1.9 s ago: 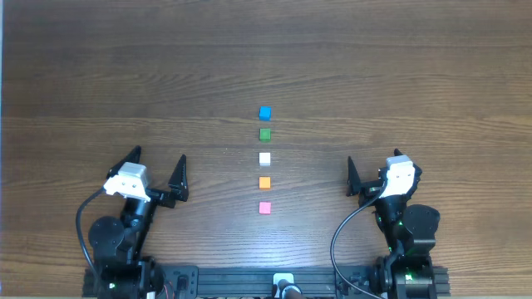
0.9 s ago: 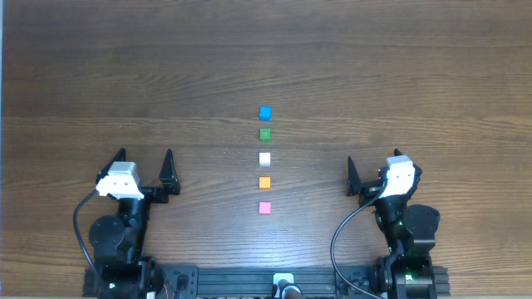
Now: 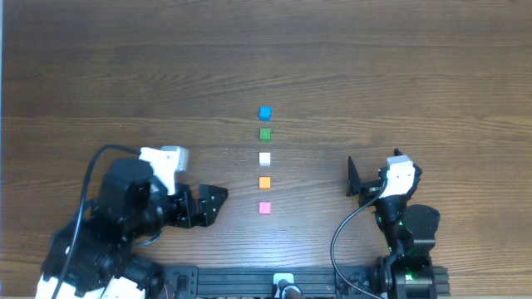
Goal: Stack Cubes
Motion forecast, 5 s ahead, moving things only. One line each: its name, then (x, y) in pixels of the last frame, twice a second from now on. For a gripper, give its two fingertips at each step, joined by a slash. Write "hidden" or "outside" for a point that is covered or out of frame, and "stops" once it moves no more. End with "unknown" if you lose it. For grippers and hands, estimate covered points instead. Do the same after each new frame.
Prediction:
robot's left gripper: (189, 188)/(224, 190) (228, 207)/(267, 204) (243, 213)/(281, 204) (243, 217)/(280, 210) (244, 209)/(278, 208) (248, 207)/(273, 207) (259, 206)/(265, 206) (263, 202)/(271, 202) (258, 161)/(266, 160) (254, 158)/(262, 157) (258, 154)/(266, 153)

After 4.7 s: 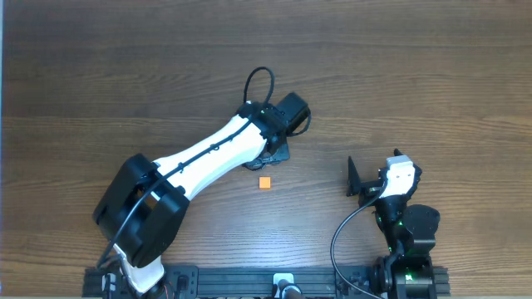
robot's left gripper: (257, 155)/(265, 154) (258, 155)/(266, 154) (259, 155)/(267, 154) (260, 155)/(267, 155) (257, 156)/(270, 154) (257, 155)/(269, 154) (261, 155)/(273, 155) (260, 155)/(270, 155) (258, 154)/(270, 154) (246, 158)/(284, 158) (254, 187)/(291, 183)

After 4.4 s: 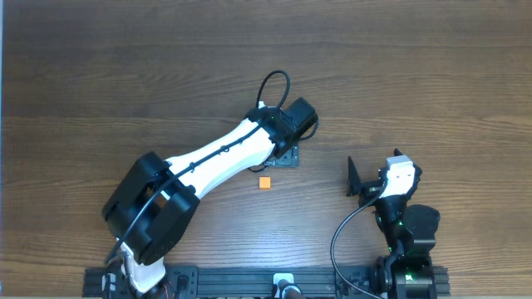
orange cube: (264, 183) hidden hidden hidden hidden hidden hidden hidden hidden hidden (265, 153)
robot's left gripper: (245, 155)/(282, 155) (259, 183)/(297, 181) (252, 186)/(283, 180) (252, 187)/(275, 183) (259, 186)/(266, 185) (260, 172)/(269, 170) (259, 152)/(267, 150) (260, 154)/(268, 153) (260, 156)/(269, 155) (245, 156)/(283, 151) (189, 105)/(230, 85)

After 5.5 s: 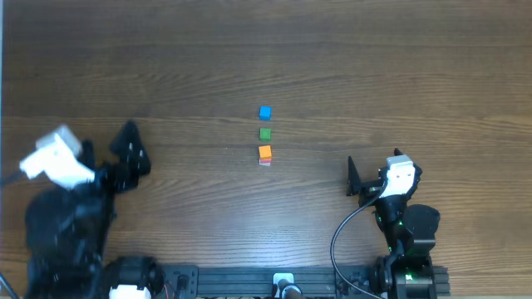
robot's left gripper: (88, 142)/(129, 124) (112, 152)/(157, 151) (134, 149)/(176, 154) (134, 150)/(176, 154) (144, 149)/(185, 156) stops
robot's right gripper: (351, 158)/(393, 150) (351, 158)/(393, 150) (351, 158)/(393, 150) (351, 158)/(393, 150) (351, 158)/(393, 150) (350, 153)/(394, 143) (345, 151)/(392, 130) (312, 99)/(357, 74) (264, 105)/(302, 101) (249, 131)/(285, 128) (244, 136)/(278, 132)

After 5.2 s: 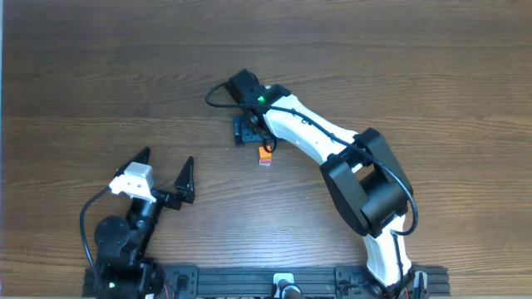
green cube: hidden hidden hidden hidden hidden hidden (265, 129) (263, 141) hidden hidden hidden
robot's right gripper: (245, 135)/(278, 132) (253, 132)/(274, 130) (256, 132)/(271, 131) (259, 132)/(270, 131) (264, 131)/(266, 131) (260, 117)/(263, 117) (262, 122)/(265, 121) (259, 143)/(261, 142) (260, 146)/(263, 145) (263, 142)/(265, 141) (262, 142)/(265, 141)

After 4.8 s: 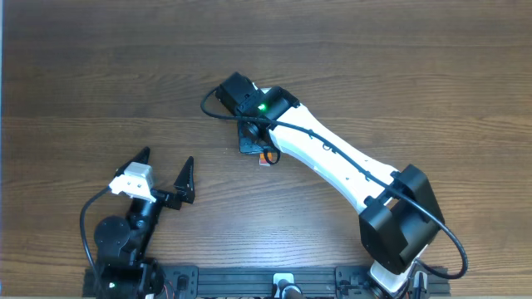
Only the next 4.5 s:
robot's right gripper: (262, 141)/(265, 141) (263, 142)/(265, 142) (264, 144)/(267, 144) (264, 144)/(266, 143) (260, 144)/(269, 143) (248, 145)/(280, 142) (248, 110)/(286, 107) (254, 116)/(288, 112) (252, 113)/(282, 112) (257, 113)/(279, 114)

